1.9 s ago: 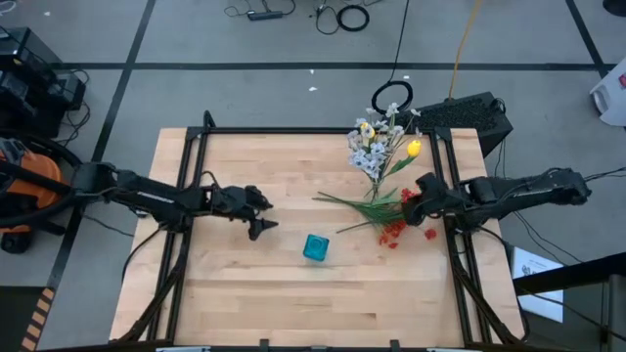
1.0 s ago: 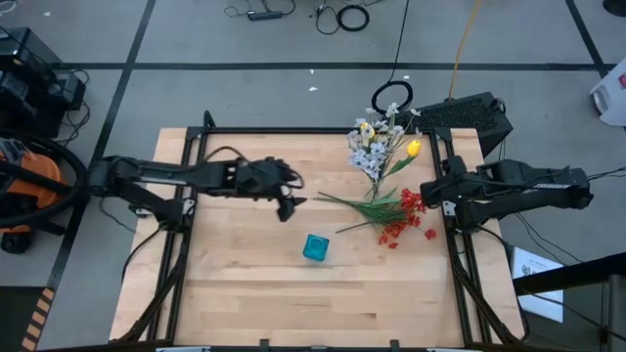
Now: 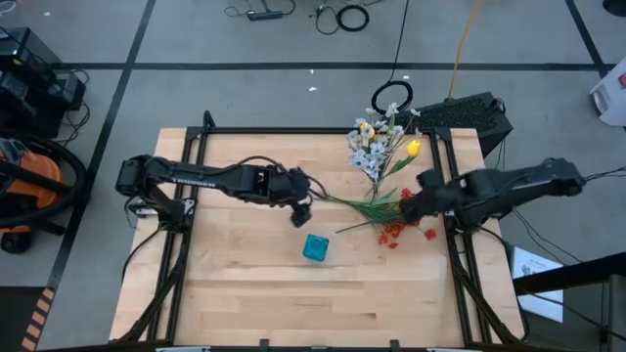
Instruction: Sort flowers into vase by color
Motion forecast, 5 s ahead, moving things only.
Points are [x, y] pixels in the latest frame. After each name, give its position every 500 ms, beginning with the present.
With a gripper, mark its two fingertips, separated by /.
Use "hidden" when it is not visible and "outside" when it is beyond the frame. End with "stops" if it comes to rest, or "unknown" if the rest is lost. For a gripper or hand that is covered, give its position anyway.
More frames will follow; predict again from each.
robot's left gripper: [301, 184]/[313, 203] [272, 180]/[279, 202] [259, 177]/[266, 198] [258, 182]/[264, 203] [258, 185]/[264, 206] [258, 185]/[265, 206] [263, 184]/[272, 204] [264, 184]/[274, 203] [265, 188]/[274, 208] stops
robot's right gripper: [410, 203]/[410, 203] [388, 228]/[388, 228] [370, 232]/[373, 234] [368, 221]/[376, 226] [378, 217]/[383, 220] [382, 229]/[382, 229] [392, 226]/[392, 226] [382, 226]/[389, 227] [381, 228]/[391, 231] [394, 229]/[395, 229] [390, 223]/[394, 224]

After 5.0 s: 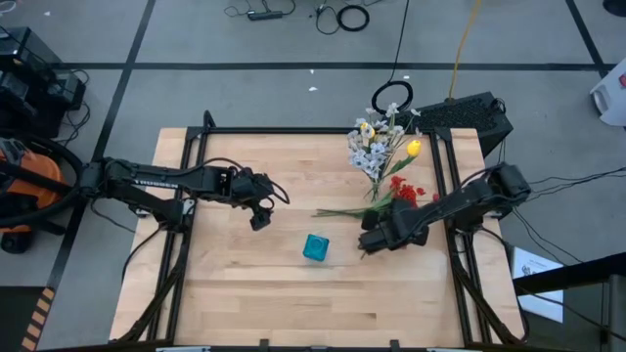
red blossom sprig: [397, 208] [396, 210] [402, 199] [415, 189] [410, 181] [394, 172] [377, 163] [334, 180] [302, 195] [311, 201] [309, 204]
robot's left gripper: [266, 191]/[273, 211] [265, 191]/[273, 211] [265, 191]/[273, 211] [266, 186]/[271, 208] [267, 186]/[276, 206] [273, 184]/[282, 204] [274, 184]/[283, 204] [273, 188]/[276, 211] [254, 189]/[258, 211] stops
robot's right gripper: [390, 223]/[394, 224] [383, 227]/[392, 228] [401, 224]/[401, 224] [416, 222]/[416, 222] [418, 198]/[418, 198] [414, 166]/[414, 166] [376, 185]/[376, 185] [327, 208]/[327, 208] [296, 213]/[296, 213] [306, 220]/[306, 220] [305, 222]/[305, 222]

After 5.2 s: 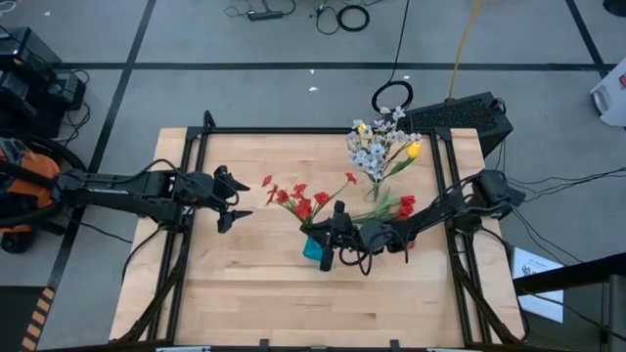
red blossom sprig: [380, 225] [380, 225] [380, 225] [380, 225] [380, 225] [380, 225] [380, 225] [382, 225] [390, 221] [398, 218] [407, 220]
red tulip: [374, 212] [374, 212] [374, 212] [374, 212] [374, 212] [374, 212] [374, 212] [375, 212] [379, 215] [384, 223] [393, 229]
red tulip: [372, 217] [372, 217] [372, 217] [372, 217] [372, 217] [372, 217] [372, 217] [373, 217] [379, 220] [386, 228] [397, 235]
robot's left gripper: [250, 189]/[253, 212] [250, 189]/[253, 211] [250, 189]/[253, 211] [249, 190]/[252, 212] [248, 187]/[253, 208] [247, 184]/[253, 205] [247, 184]/[253, 205] [247, 184]/[253, 205] [249, 182]/[255, 203] [256, 176]/[262, 197] [256, 175]/[262, 196]
robot's right gripper: [301, 227]/[301, 226] [300, 232]/[301, 228] [309, 241]/[311, 230] [343, 233]/[347, 226] [365, 231]/[374, 230] [355, 233]/[363, 239] [350, 225]/[356, 232] [360, 221]/[367, 228] [375, 226]/[379, 228] [393, 235]/[393, 235] [407, 239]/[407, 239]

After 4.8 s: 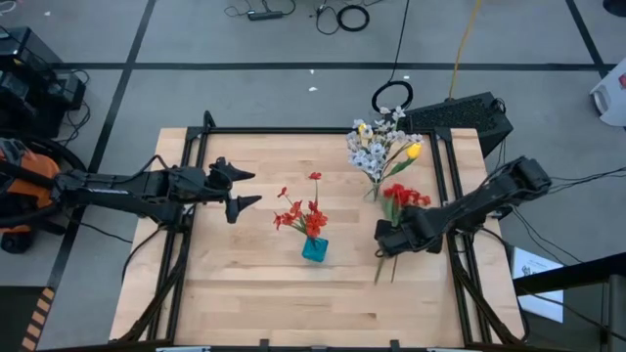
red blossom sprig: [403, 221] [412, 218] [397, 230] [376, 247] [372, 252] [371, 253] [368, 255] [364, 240] [361, 212] [329, 207] [307, 207]
red tulip: [388, 228] [399, 232] [401, 235] stops
red tulip: [390, 232] [407, 240] [418, 246] [427, 252] stops
robot's right gripper: [401, 238]/[401, 238] [420, 220]/[420, 220] [409, 219]/[409, 219] [378, 257]/[378, 257] [365, 274]/[373, 274] [367, 272]/[379, 270] [372, 273]/[374, 272] [374, 278]/[374, 278] [354, 227]/[354, 227] [329, 222]/[329, 222] [311, 218]/[311, 218]

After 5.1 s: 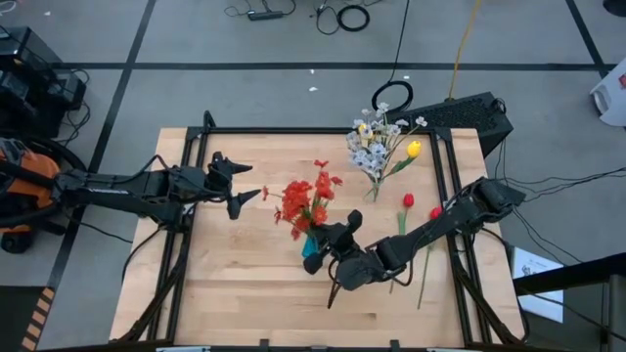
red blossom sprig: [303, 206] [302, 211] [311, 215] stops
red tulip: [401, 238] [401, 238] [401, 238] [401, 238] [401, 238] [401, 238] [401, 238] [392, 247] [376, 242] [349, 222] [324, 215]
robot's right gripper: [311, 219]/[311, 219] [305, 229]/[306, 228] [308, 235]/[313, 229] [332, 238]/[338, 231] [384, 229]/[391, 228] [394, 240]/[406, 240] [397, 236]/[406, 237] [400, 240]/[400, 240] [374, 253]/[374, 253] [347, 227]/[347, 227] [320, 221]/[320, 221]

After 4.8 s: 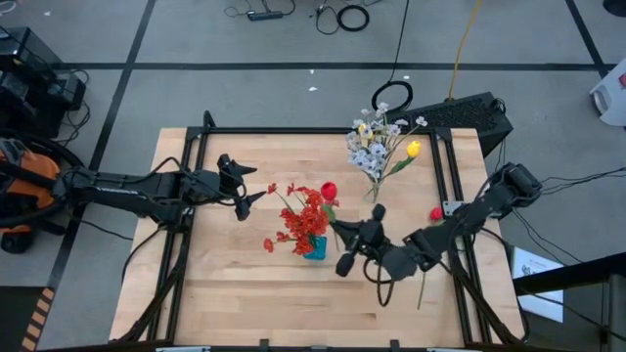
red tulip: [333, 212] [312, 219] [305, 226] [310, 230] [312, 231] [313, 234] [319, 230] stops
red tulip: [429, 253] [429, 253] [429, 253] [429, 253] [429, 253] [429, 253] [429, 253] [429, 253] [429, 253] [429, 253] [400, 264]
robot's right gripper: [334, 220]/[334, 220] [310, 222]/[310, 222] [306, 230]/[306, 229] [314, 233]/[314, 233] [314, 235]/[315, 233] [314, 241]/[318, 234] [344, 237]/[349, 229] [402, 237]/[409, 237] [414, 250]/[425, 251] [423, 254]/[432, 255] [407, 258]/[407, 258]

